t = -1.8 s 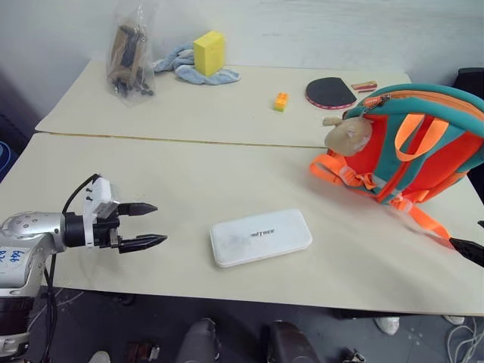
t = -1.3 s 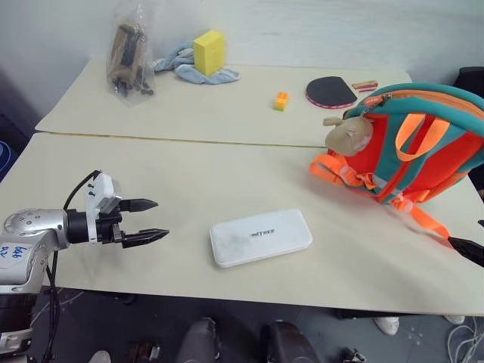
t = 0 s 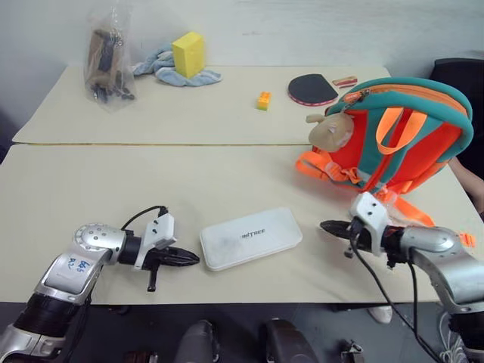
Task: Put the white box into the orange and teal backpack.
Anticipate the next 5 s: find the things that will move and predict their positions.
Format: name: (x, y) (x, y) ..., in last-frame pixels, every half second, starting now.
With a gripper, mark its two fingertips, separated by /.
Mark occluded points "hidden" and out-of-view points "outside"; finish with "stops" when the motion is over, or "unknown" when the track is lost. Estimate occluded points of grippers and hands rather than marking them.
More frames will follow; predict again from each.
white box: (252, 238) (252, 227) (250, 224) (253, 224) (262, 224) (266, 223) (263, 224) (260, 222) (259, 215) (271, 191) (260, 159)
orange and teal backpack: (396, 136) (402, 138) (400, 138) (404, 140) (415, 146) (419, 148) (414, 146) (415, 146) (414, 145) (423, 146) (415, 142)
beige plush hamster keychain: (331, 132) (336, 133) (335, 133) (339, 135) (350, 139) (354, 141) (349, 139) (350, 140) (351, 138) (360, 138) (352, 135)
left gripper: (200, 261)/(200, 259) (214, 235)/(214, 232) (198, 230)/(195, 218) (202, 219)/(198, 214) (229, 209)/(223, 212) (239, 209)/(233, 213) (232, 218)/(227, 221) (236, 224)/(231, 226) (247, 216)/(242, 220) (253, 196)/(249, 200) (243, 167)/(238, 173)
right gripper: (320, 225)/(321, 223) (298, 237)/(299, 234) (305, 233)/(306, 231) (305, 227)/(306, 225) (307, 224)/(308, 222) (310, 224)/(310, 221) (306, 224)/(307, 221) (303, 223)/(304, 220) (302, 228)/(303, 225) (339, 235)/(348, 227) (357, 180)/(365, 184)

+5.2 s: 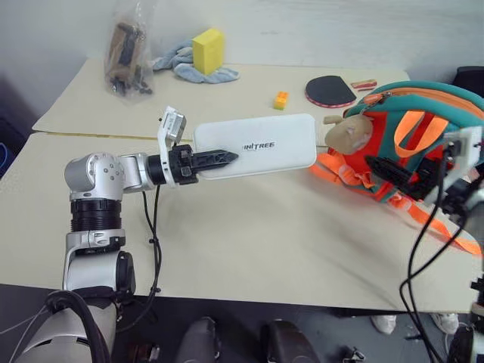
white box: (255, 146) (240, 124) (222, 86) (252, 134) (271, 138) (309, 157) hidden hidden hidden hidden hidden
orange and teal backpack: (411, 140) (410, 138) (384, 180) (389, 189) (390, 189) (390, 186) (377, 181) (376, 184) (375, 186) (373, 188) (372, 184)
beige plush hamster keychain: (349, 134) (343, 129) (299, 180) (307, 196) (307, 200) (300, 192) (295, 182) (299, 178) (304, 173) (256, 153) (257, 199)
left gripper: (238, 156)/(234, 162) (226, 136)/(222, 143) (204, 106)/(200, 115) (227, 148)/(224, 139) (244, 153)/(242, 141) (284, 175)/(287, 157) (312, 174)/(318, 157) (309, 175)/(312, 156) (307, 176)/(306, 155) (258, 154)/(257, 141) (252, 204)/(251, 187)
right gripper: (365, 157)/(372, 167) (356, 154)/(363, 155) (352, 211)/(363, 203) (372, 222)/(380, 213) (368, 220)/(377, 211) (357, 215)/(366, 206) (344, 213)/(353, 205) (343, 215)/(352, 207) (342, 217)/(351, 209) (354, 216)/(363, 209) (375, 222)/(386, 213)

